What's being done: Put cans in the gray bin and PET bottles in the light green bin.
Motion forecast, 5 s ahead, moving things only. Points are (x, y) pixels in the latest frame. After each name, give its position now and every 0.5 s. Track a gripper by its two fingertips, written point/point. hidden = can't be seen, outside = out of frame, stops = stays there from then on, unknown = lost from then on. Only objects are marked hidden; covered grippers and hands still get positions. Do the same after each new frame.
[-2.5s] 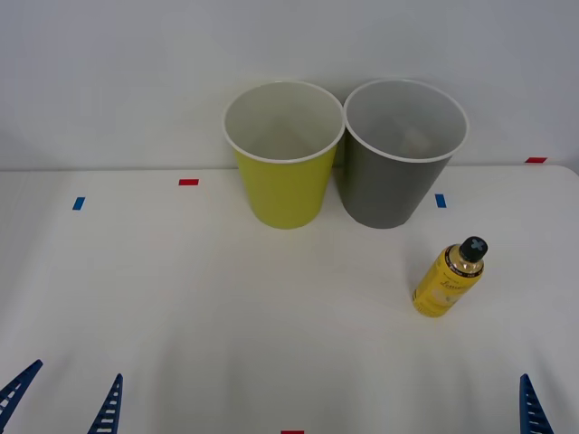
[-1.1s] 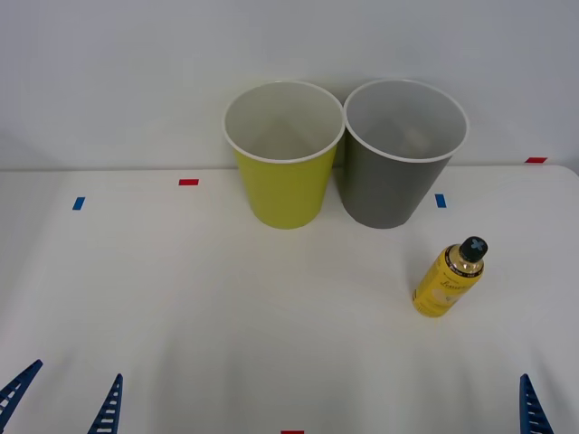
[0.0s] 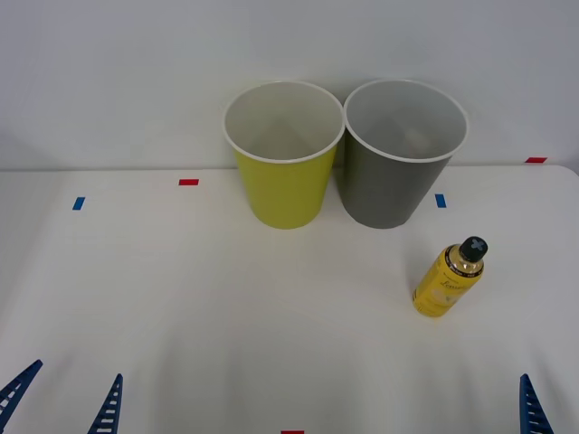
yellow PET bottle with black cap: (450, 278) (450, 278) (450, 278) (450, 278) (450, 278) (450, 278) (450, 278) (450, 278) (451, 268) (450, 256) (431, 195)
robot's right gripper: (529, 378)/outside (517, 382)/outside (479, 367)/(554, 363) (449, 340)/(520, 333) (435, 300)/(503, 296) (420, 272)/(485, 268) (416, 254)/(478, 250) (430, 253)/(460, 251) (440, 255)/(449, 254) (436, 235)/(445, 233) (417, 171)/(426, 170)

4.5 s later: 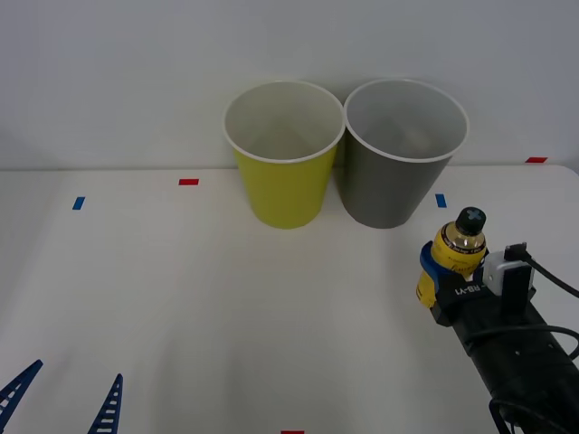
yellow PET bottle with black cap: (451, 259) (433, 200) (401, 125) (376, 71) (328, 15) (316, 12) (299, 17) (289, 26) (279, 108) (278, 165) (287, 160)
robot's right gripper: (437, 237)/(446, 235) (419, 177)/(428, 175) (383, 104)/(393, 104) (357, 44)/(368, 45) outside outside outside outside outside outside (375, 38)/(451, 27)

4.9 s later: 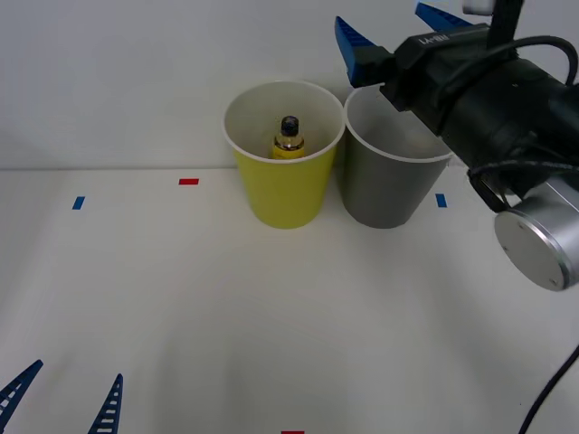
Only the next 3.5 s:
robot's right gripper: (343, 19)/(419, 7) (432, 108)/(510, 96) (460, 157)/(539, 148) (462, 203)/(534, 192) (480, 274)/(554, 265) (502, 326)/outside (510, 359)/outside (515, 365)/outside

